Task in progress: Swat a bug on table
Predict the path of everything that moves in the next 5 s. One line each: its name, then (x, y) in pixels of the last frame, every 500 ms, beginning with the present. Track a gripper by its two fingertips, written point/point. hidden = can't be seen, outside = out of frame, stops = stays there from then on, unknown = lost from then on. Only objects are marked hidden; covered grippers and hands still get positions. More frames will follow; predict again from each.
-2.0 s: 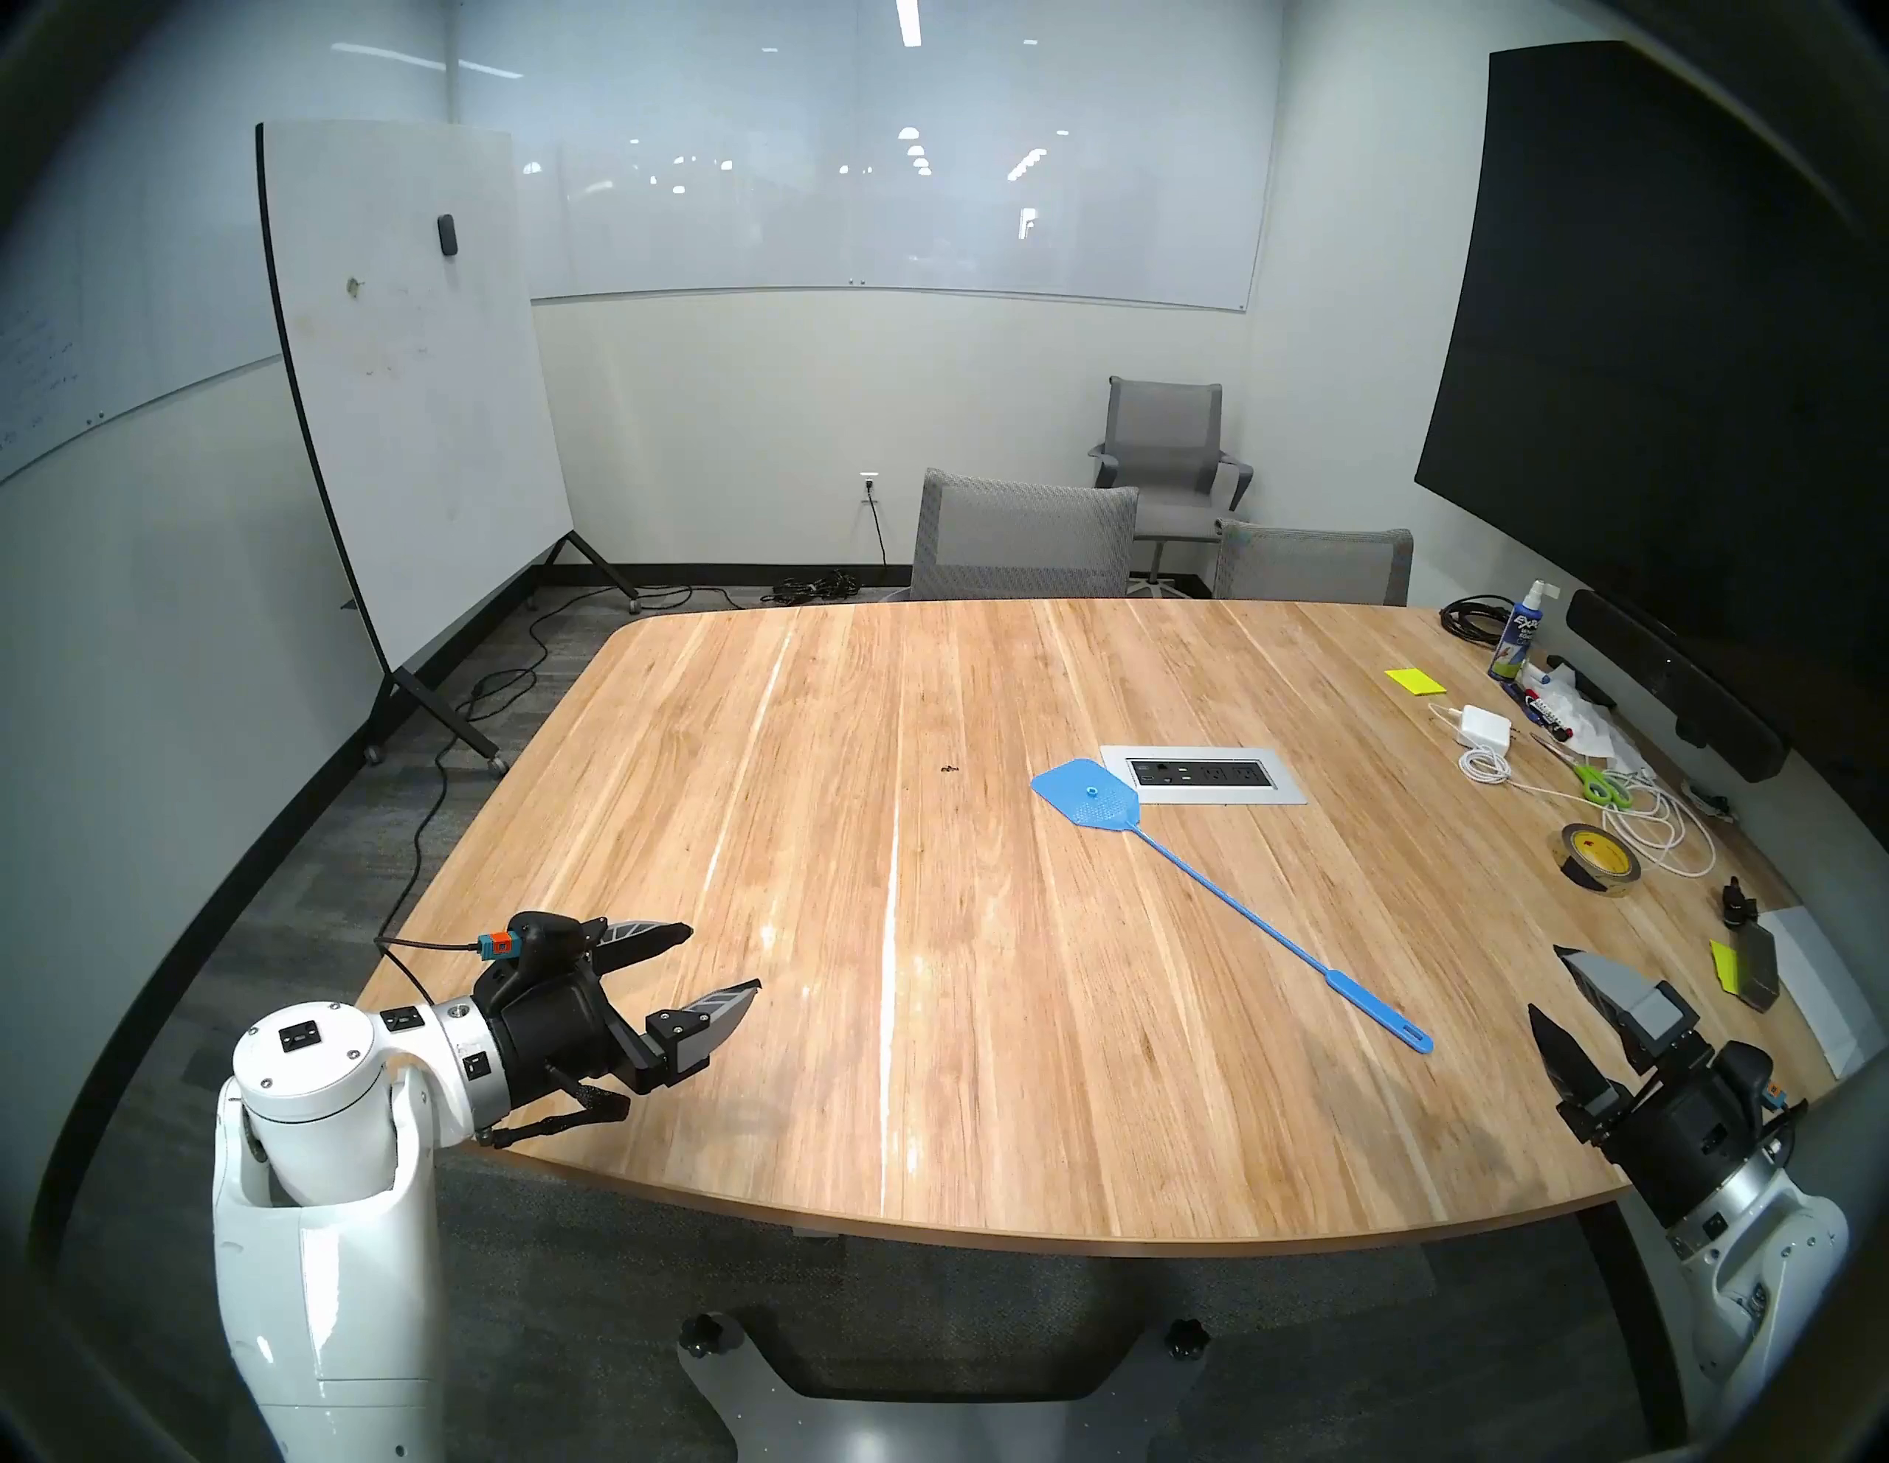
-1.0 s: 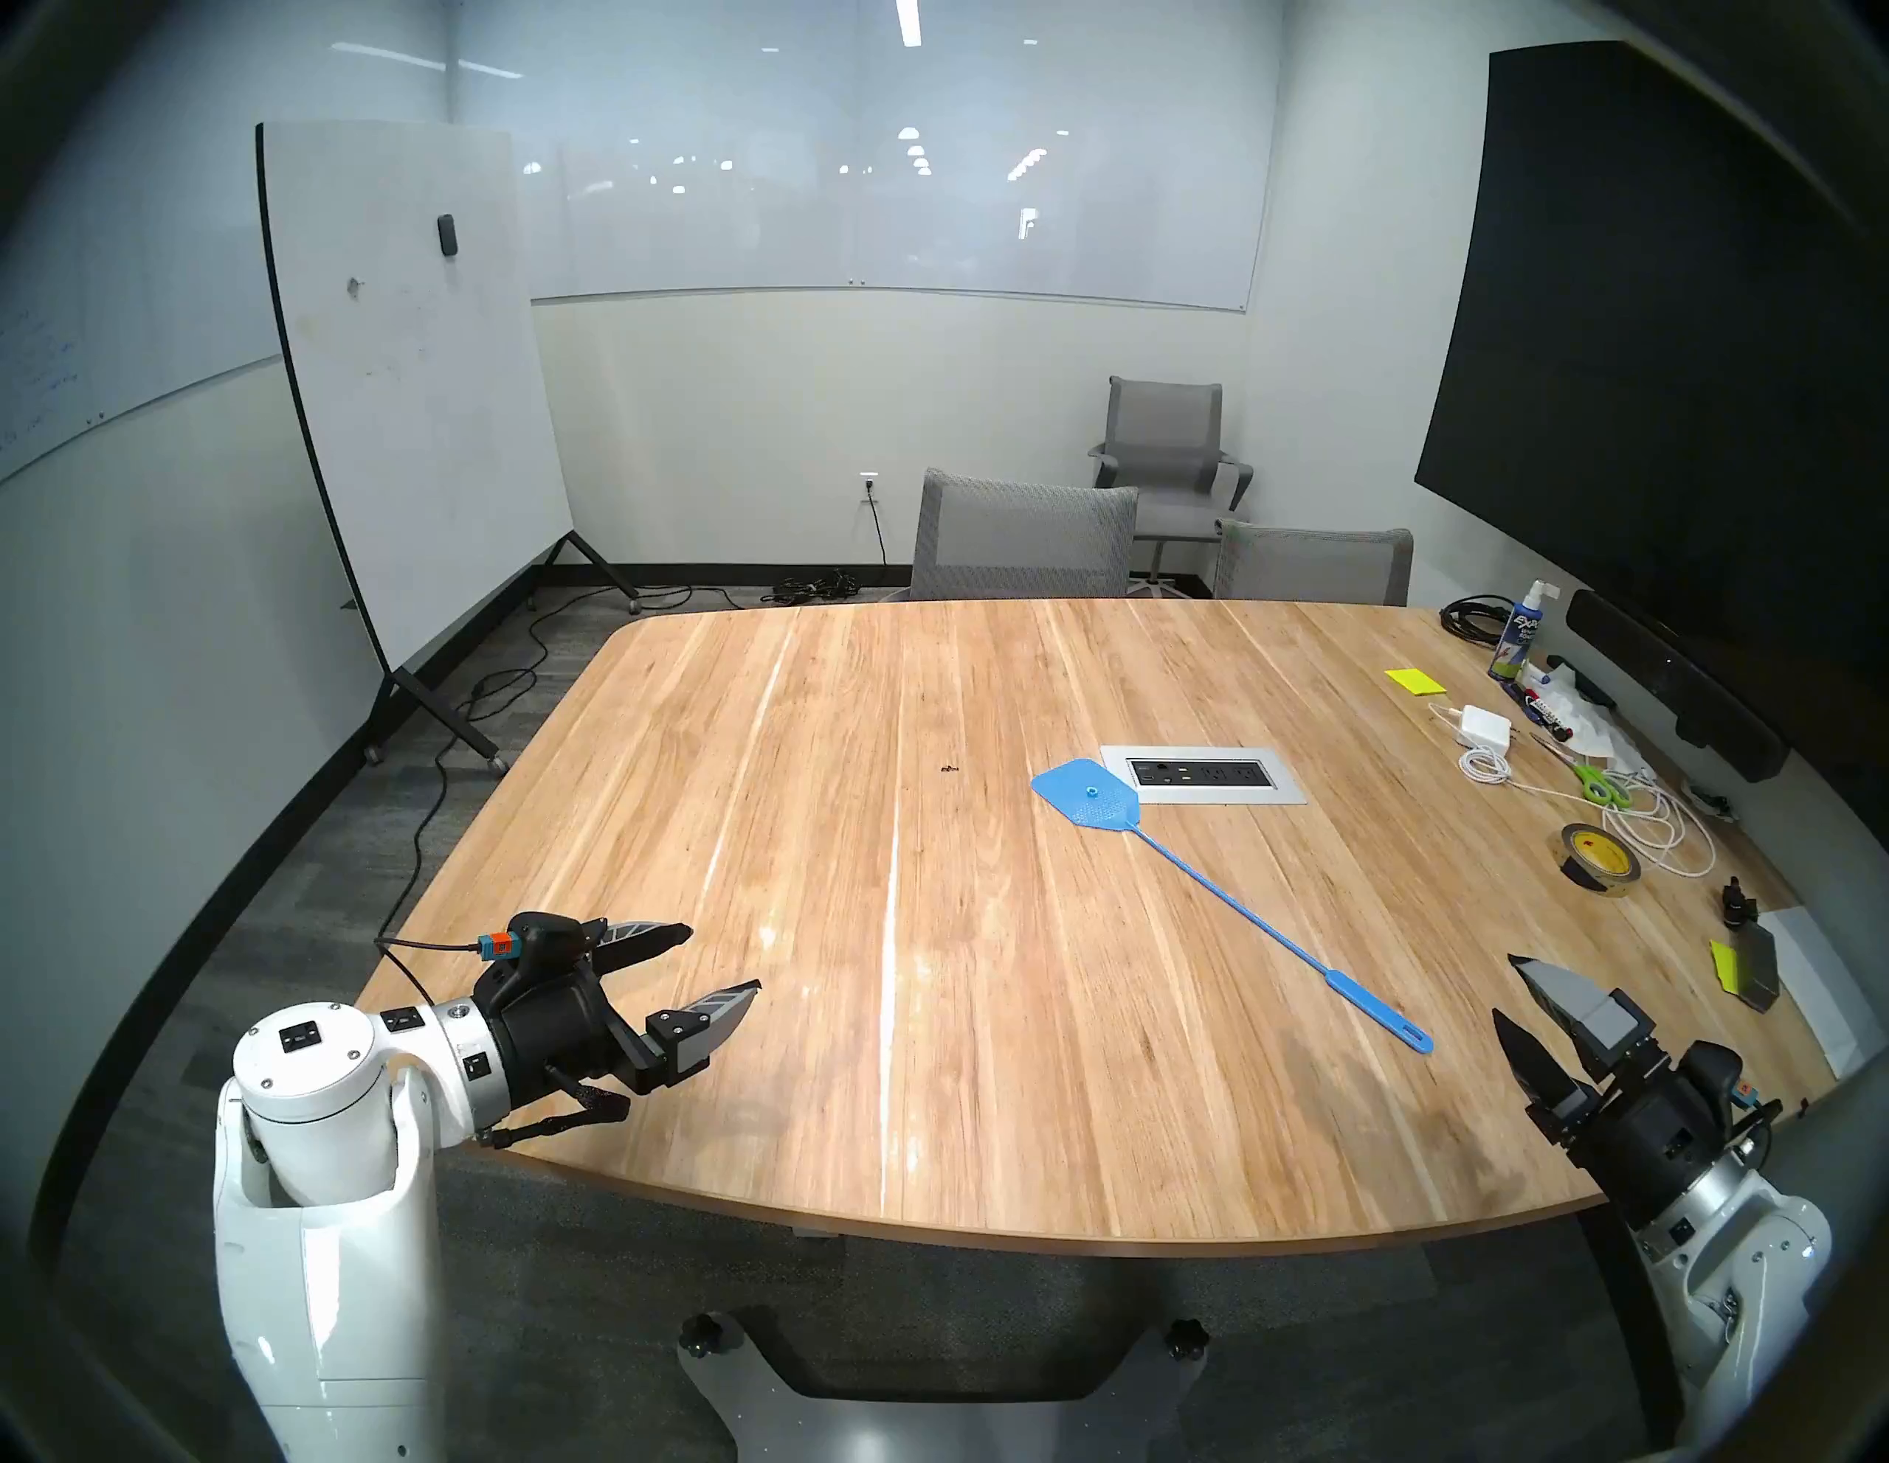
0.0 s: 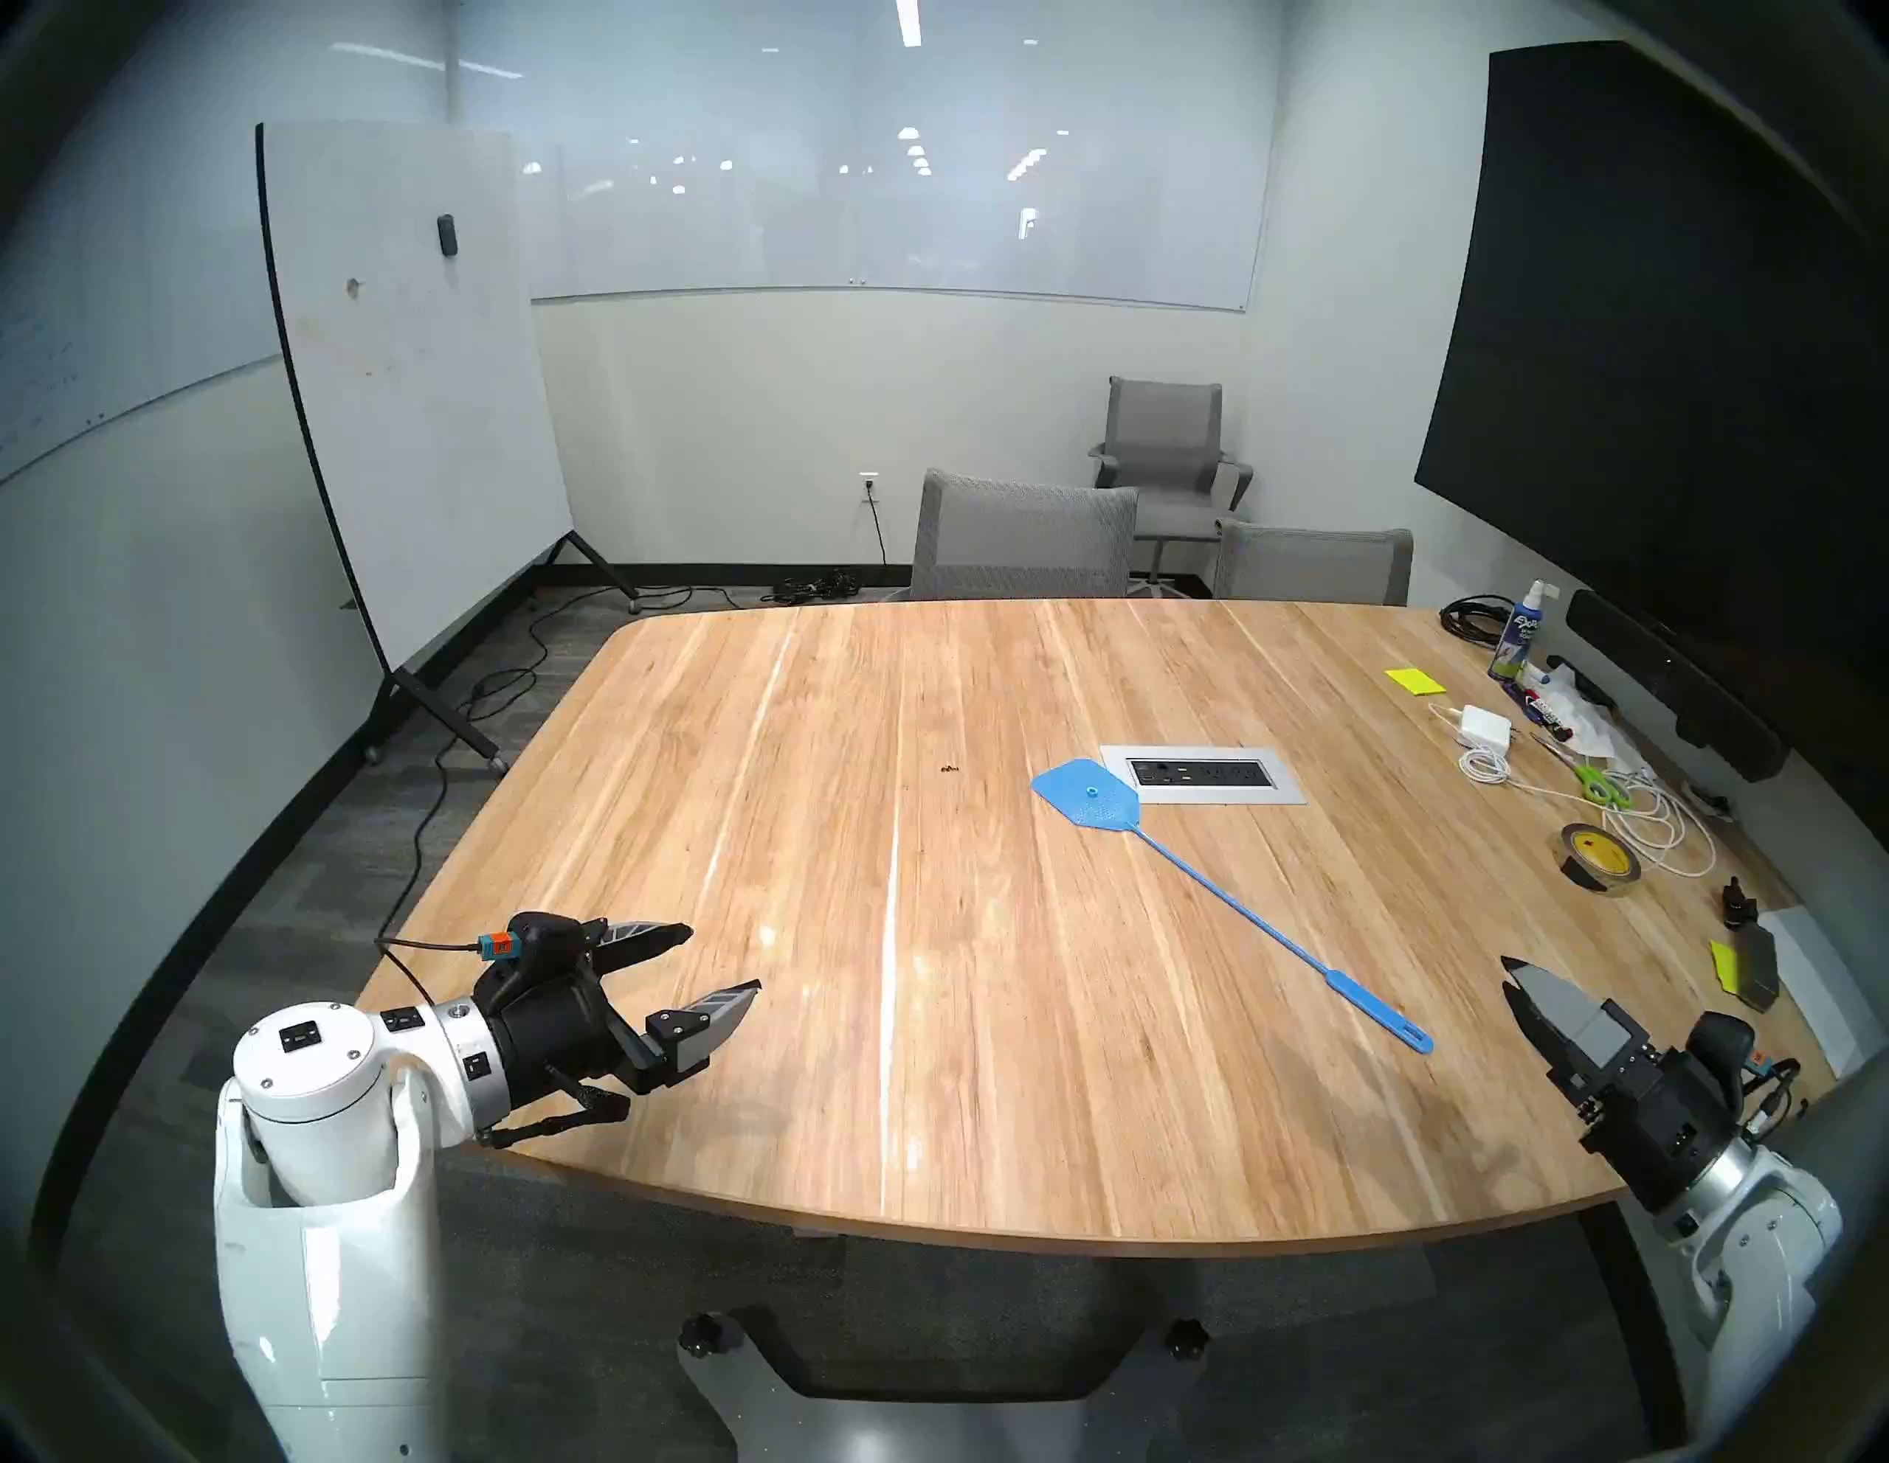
robot's right gripper: (1501, 993)/(1503, 969) (1481, 982)/(1473, 972) (1472, 980)/(1455, 980) (1465, 959)/(1443, 966) (1436, 951)/(1405, 958) (1418, 938)/(1382, 956) (1420, 915)/(1382, 935) (1402, 937)/(1360, 959) (1397, 921)/(1356, 953) (1389, 935)/(1347, 967) (1378, 952)/(1337, 988)

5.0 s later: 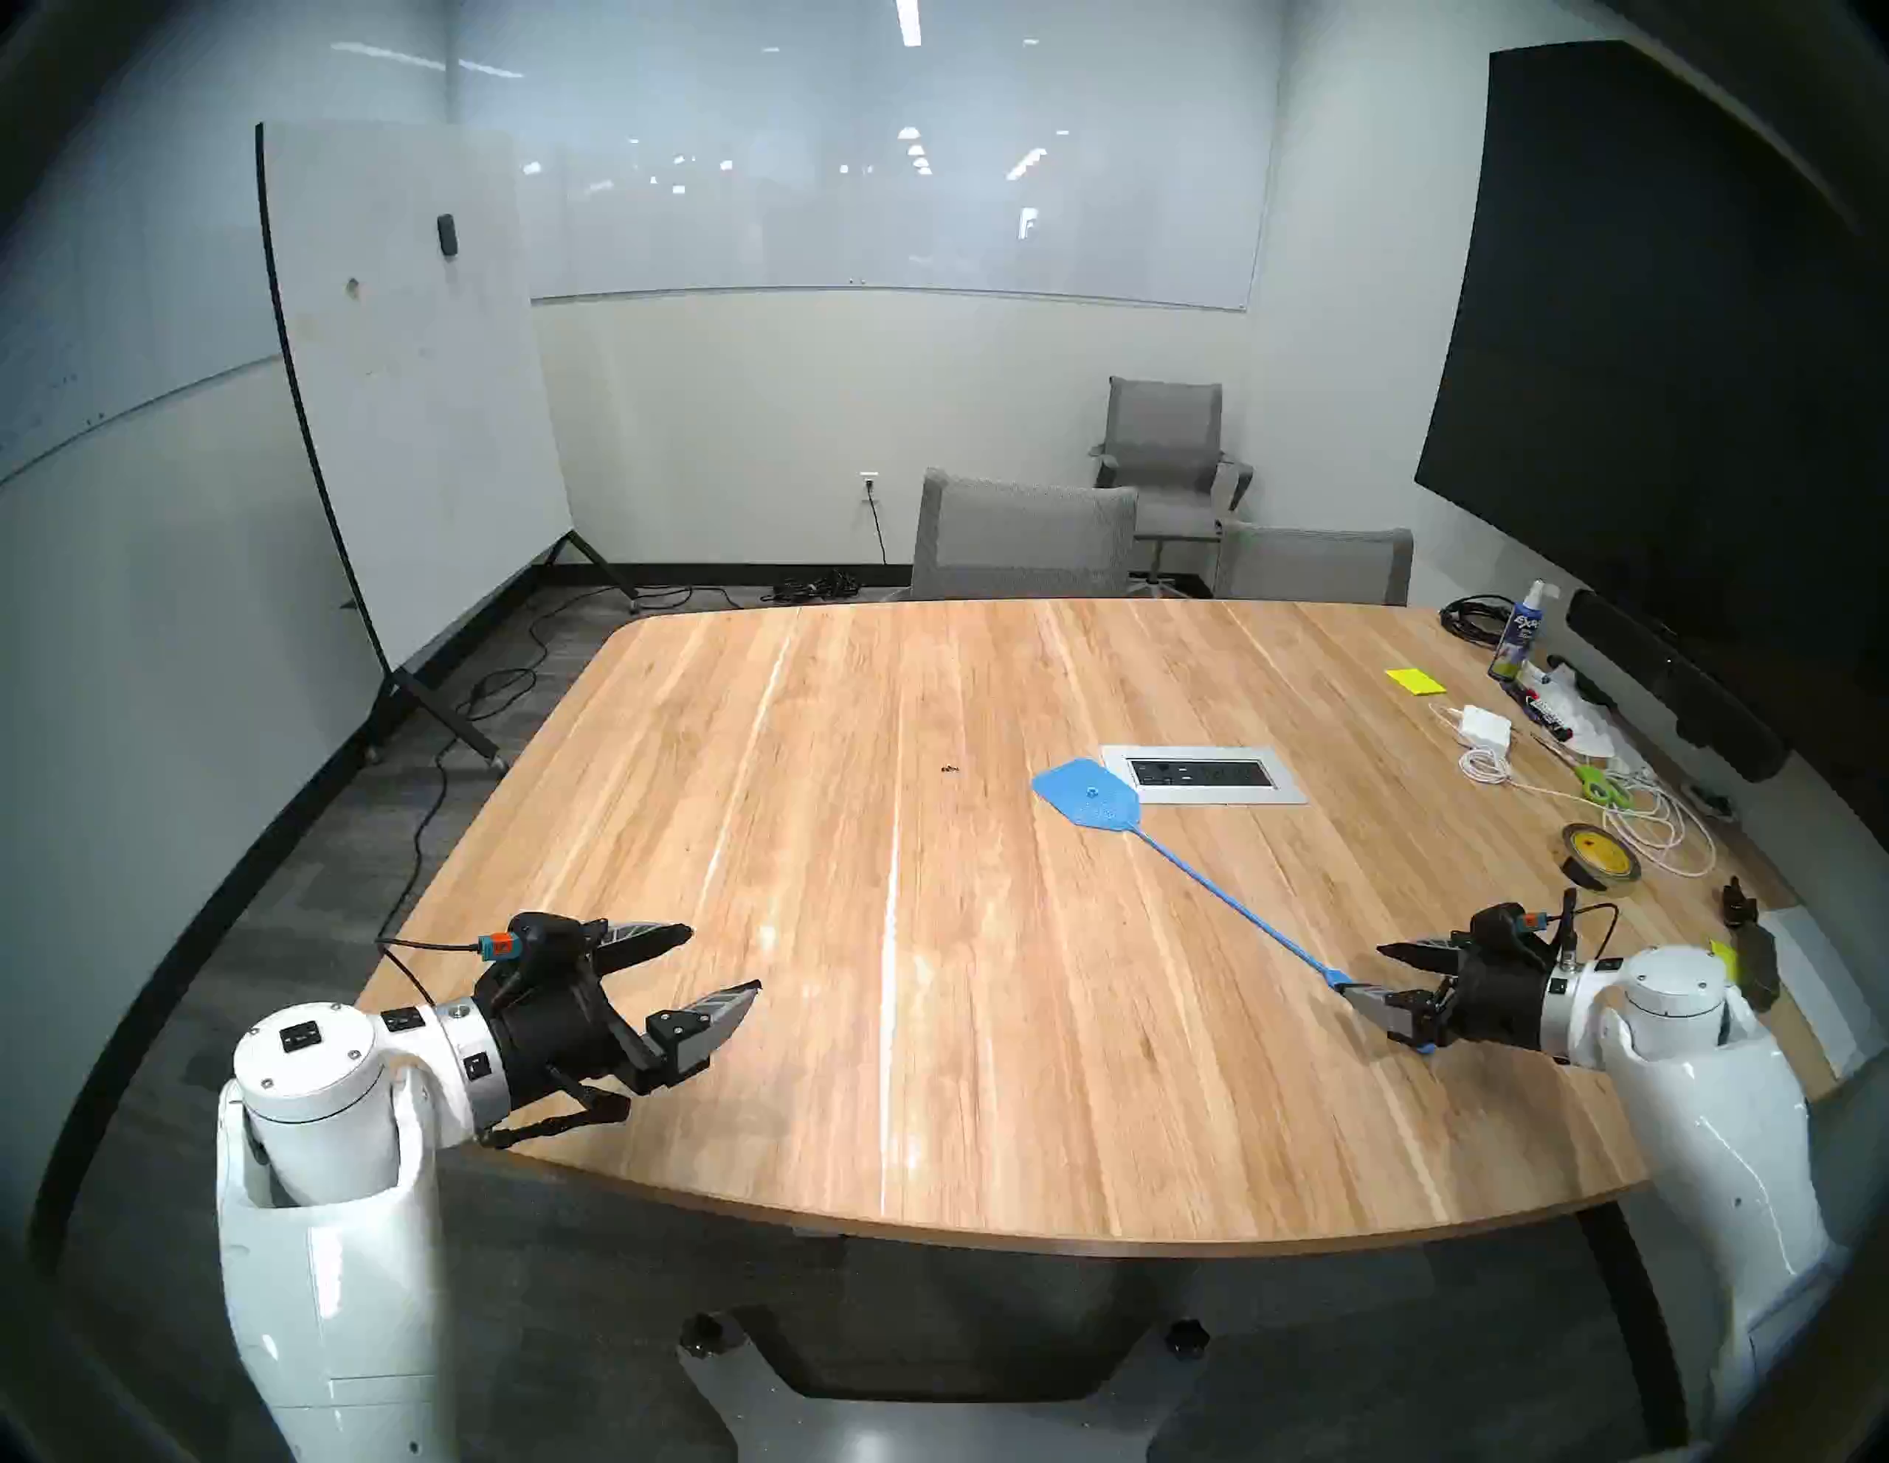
blue fly swatter: (1207, 888) (1207, 888) (1207, 888) (1207, 888) (1207, 888) (1207, 890) (1231, 907) (1265, 930) (1305, 958) (1355, 1001) (1417, 1050)
robot's right gripper: (1378, 952)/(1337, 988) (1375, 959)/(1336, 1001) (1381, 947)/(1339, 986) (1368, 971)/(1325, 1010) (1361, 977)/(1318, 1019) (1348, 995)/(1341, 1002) (1377, 1017)/(1371, 1023) (1421, 1052)/(1415, 1059) (1458, 1083)/(1452, 1090) (1513, 1138)/(1508, 1144) (1560, 1200)/(1555, 1206)

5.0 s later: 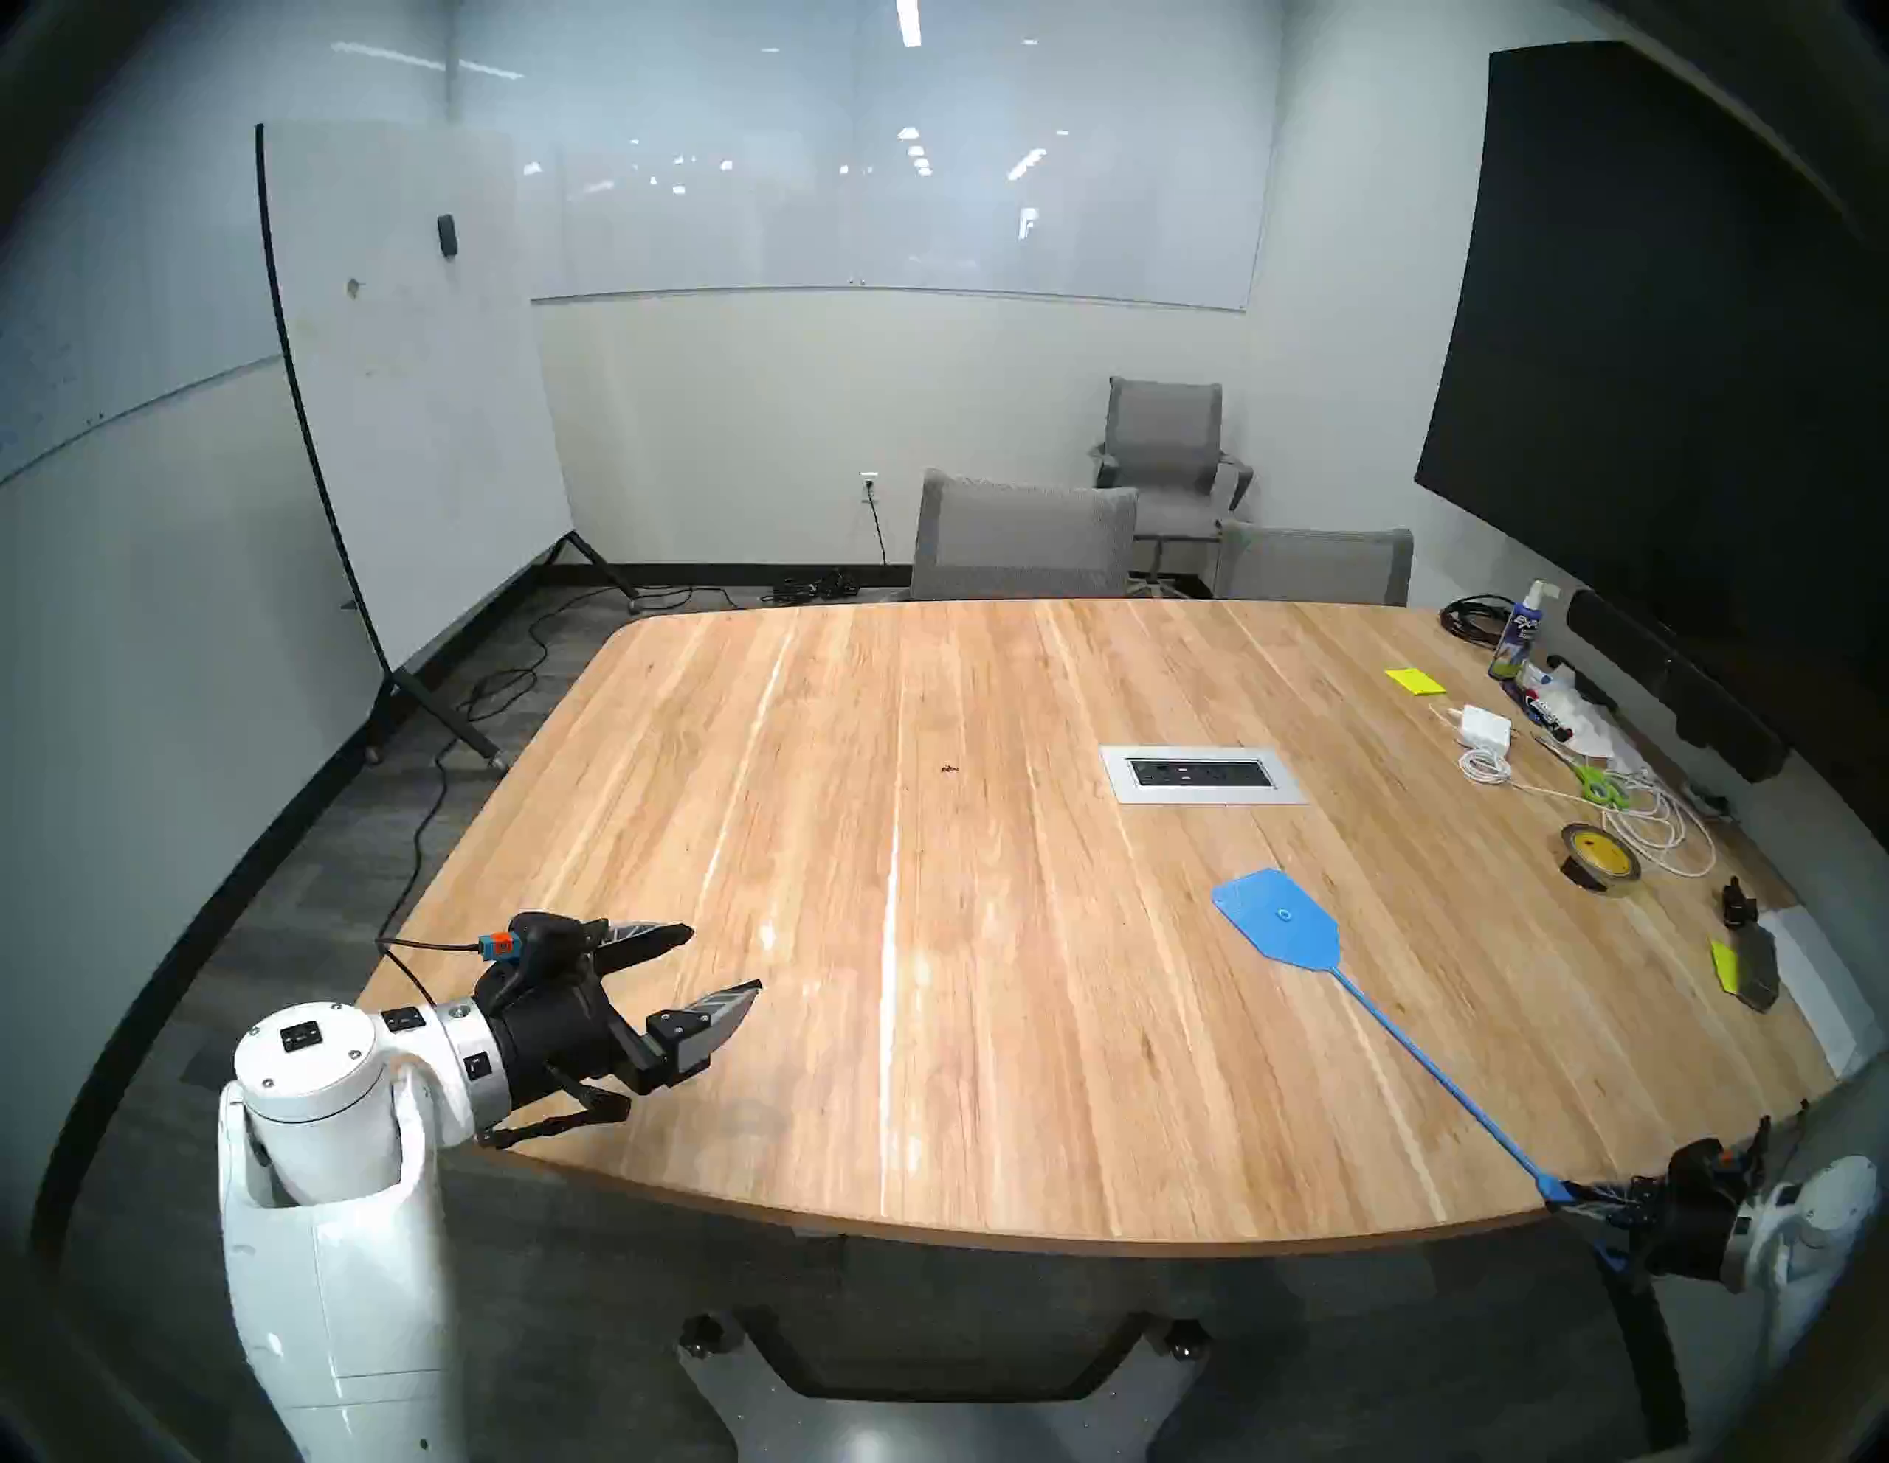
blue fly swatter: (1417, 1050) (1431, 1056) (1446, 1050) (1460, 1020) (1444, 1040) stops
robot's right gripper: (1560, 1200)/(1555, 1206) (1567, 1227)/(1561, 1233) (1578, 1198)/(1573, 1203) (1583, 1179)/(1581, 1181) (1580, 1186)/(1578, 1188) (1591, 1169)/(1568, 1192) (1620, 1179)/(1576, 1225) (1607, 1219)/(1567, 1260) (1606, 1225)/(1570, 1258) (1609, 1231)/(1584, 1255) (1608, 1231)/(1588, 1248)

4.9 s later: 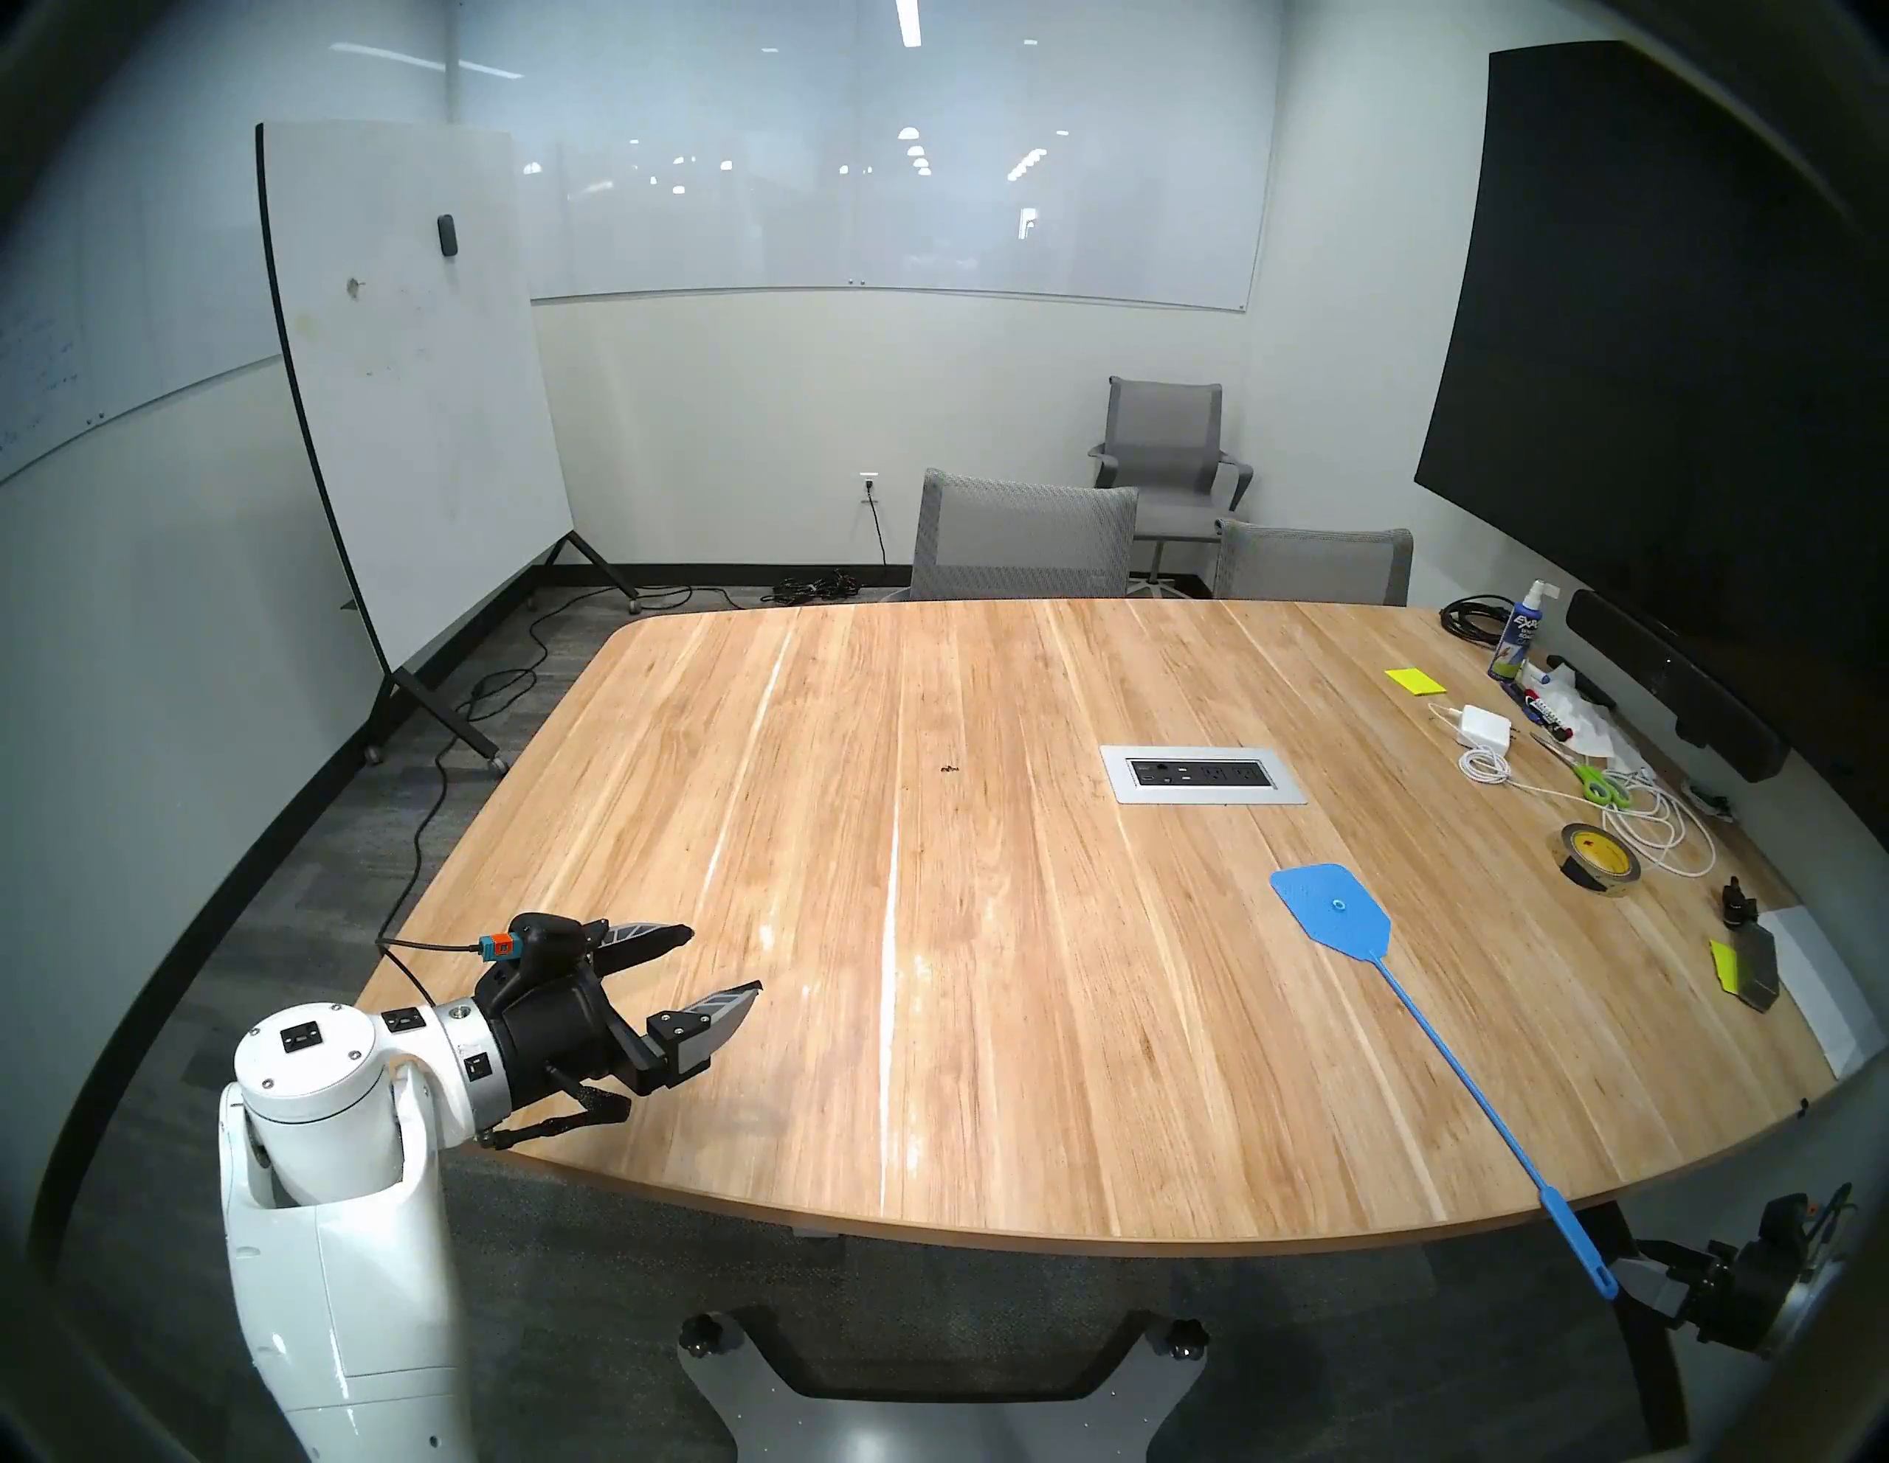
robot's right gripper: (1608, 1230)/(1587, 1248) (1603, 1239)/(1584, 1255) (1593, 1254)/(1575, 1268) outside/(1569, 1279) (1570, 1283)/(1560, 1285) (1573, 1279)/(1563, 1280) (1564, 1289)/(1559, 1284) (1545, 1306)/(1541, 1293) (1538, 1315)/(1540, 1299) (1529, 1324)/(1536, 1303) (1521, 1332)/(1534, 1306)

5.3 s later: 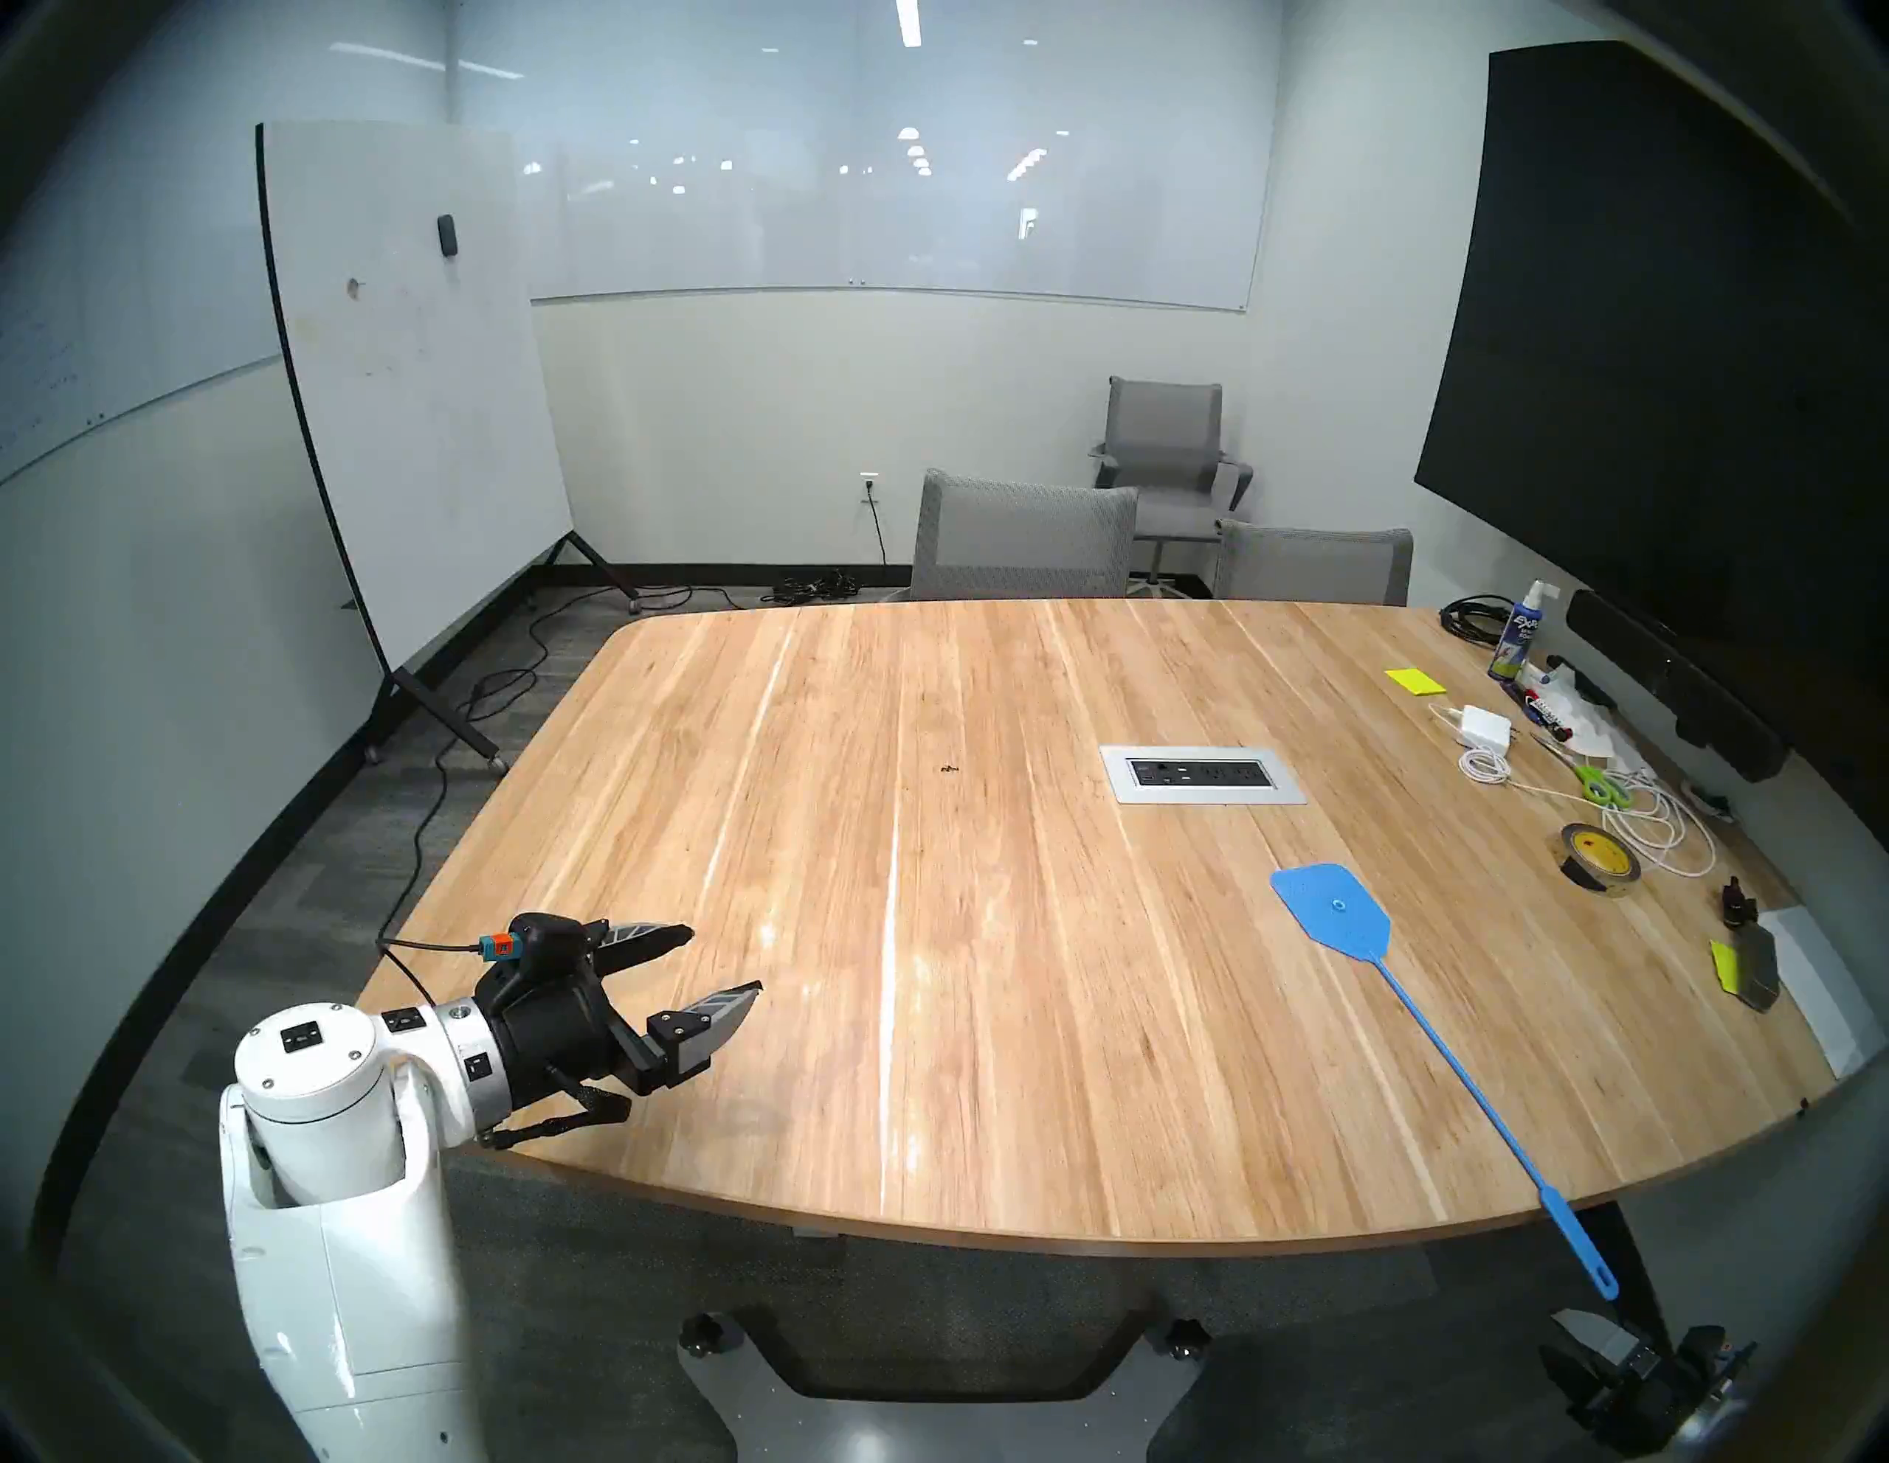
robot's right gripper: (1518, 1331)/(1533, 1302) (1519, 1327)/(1538, 1294) (1523, 1321)/(1546, 1284) (1520, 1319)/(1548, 1280) (1522, 1314)/(1552, 1276) (1525, 1293)/(1555, 1257) (1531, 1273)/(1560, 1238) (1535, 1266)/(1565, 1231) (1540, 1264)/(1570, 1228) stops

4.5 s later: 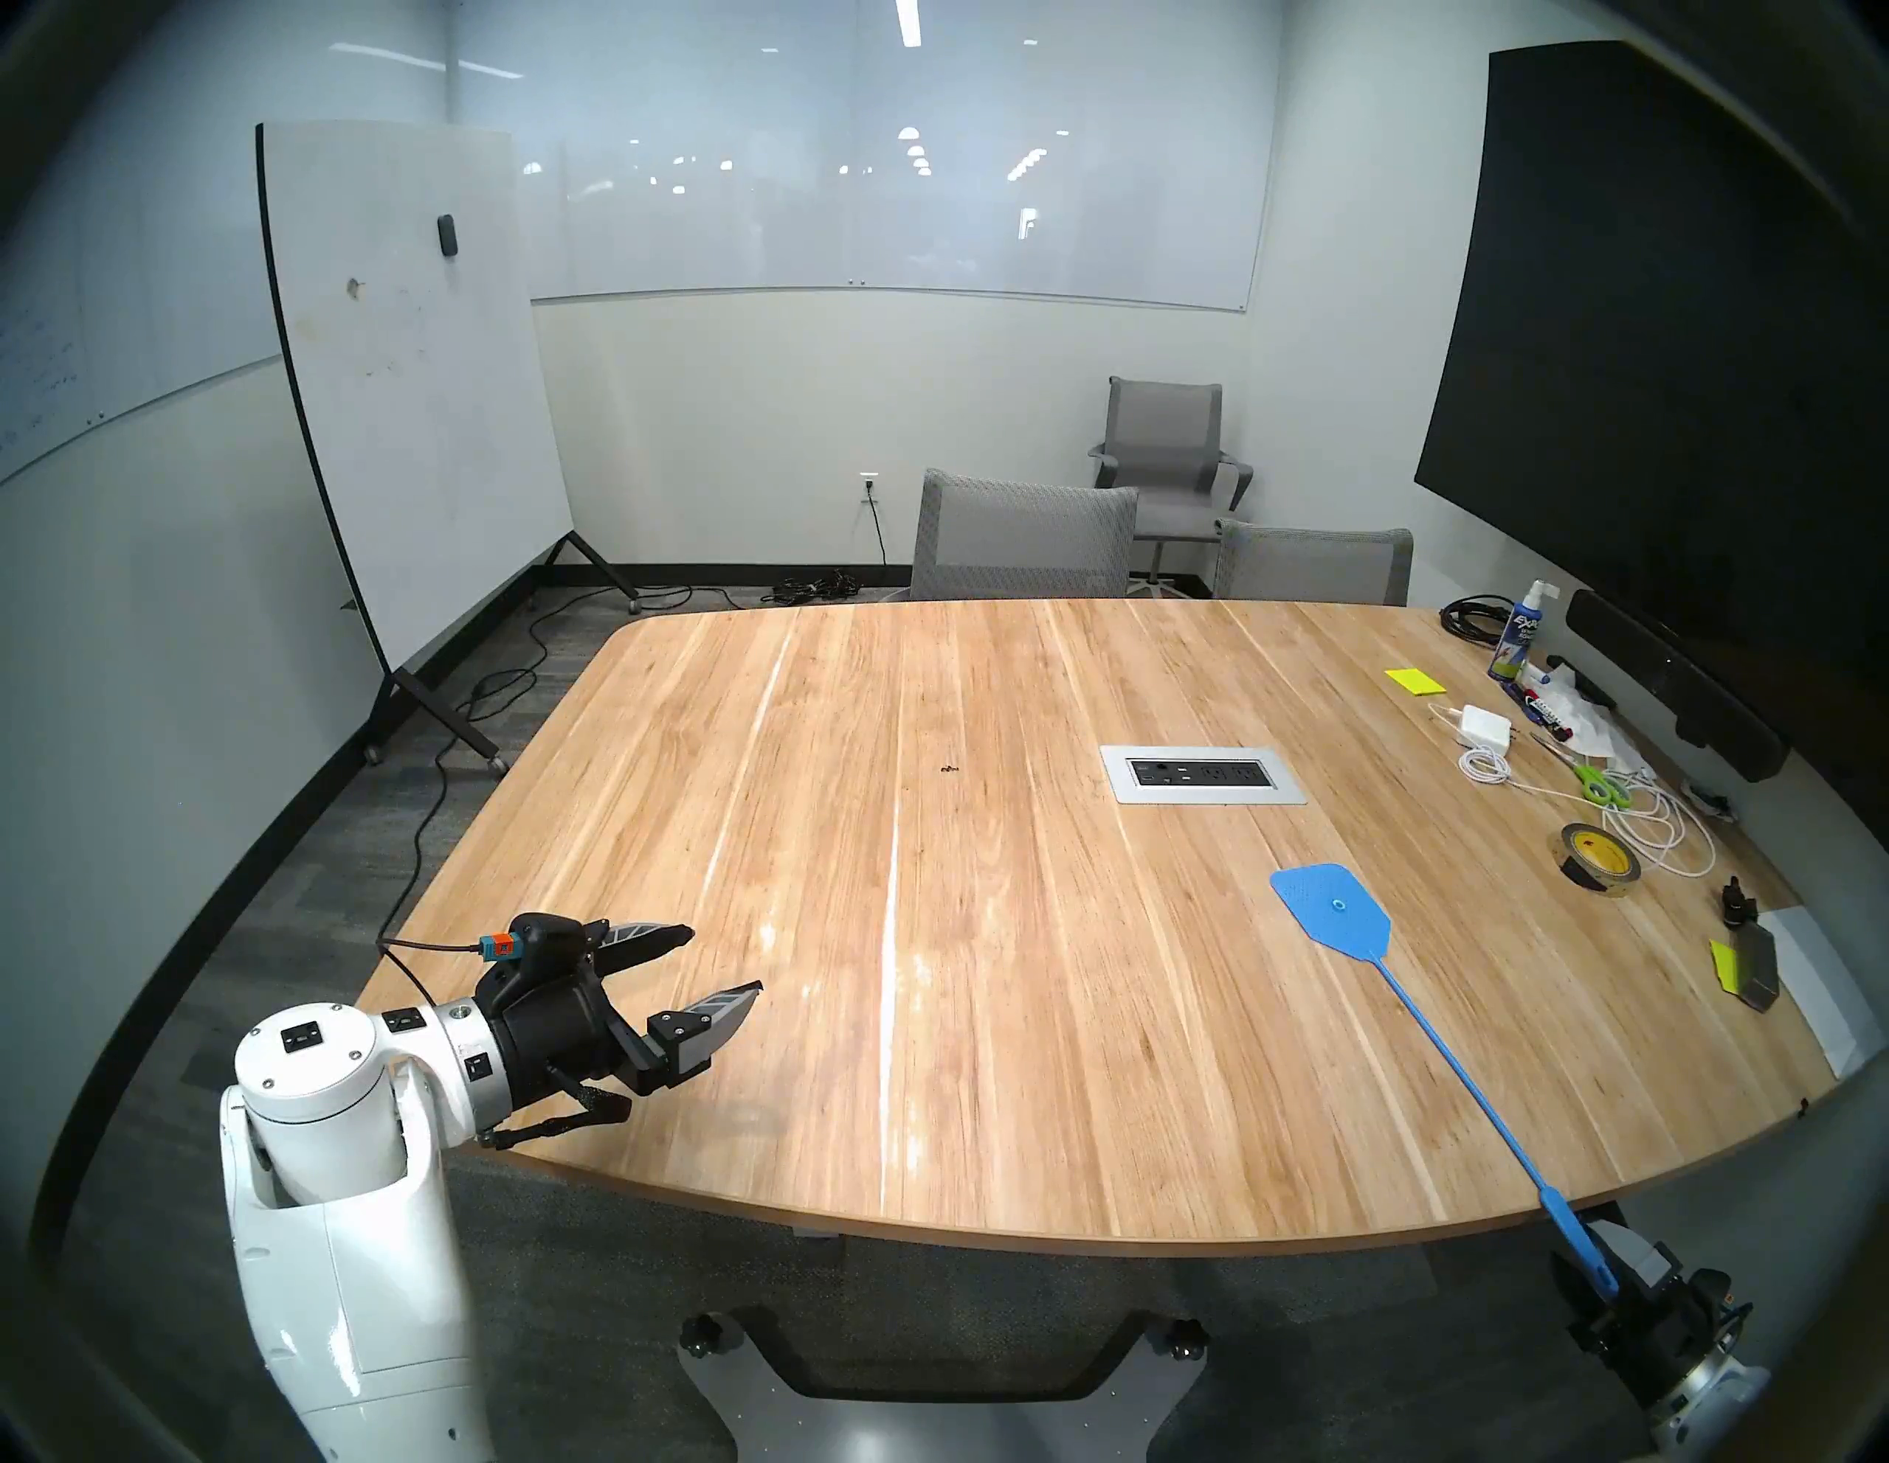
blue fly swatter: (1440, 1044) (1445, 1040) (1449, 1035) (1448, 1037) (1446, 1038) (1455, 1044) (1461, 1029) (1440, 1015) (1404, 1008) (1381, 982) (1360, 954)
robot's right gripper: (1544, 1253)/(1574, 1218) (1544, 1251)/(1574, 1215) (1556, 1236)/(1559, 1232) (1557, 1236)/(1560, 1232) (1557, 1238)/(1560, 1234) (1568, 1235)/(1572, 1231) (1580, 1220)/(1584, 1216) (1568, 1221)/(1573, 1217) (1550, 1224)/(1555, 1220) (1540, 1184)/(1545, 1179) (1521, 1150)/(1527, 1145)

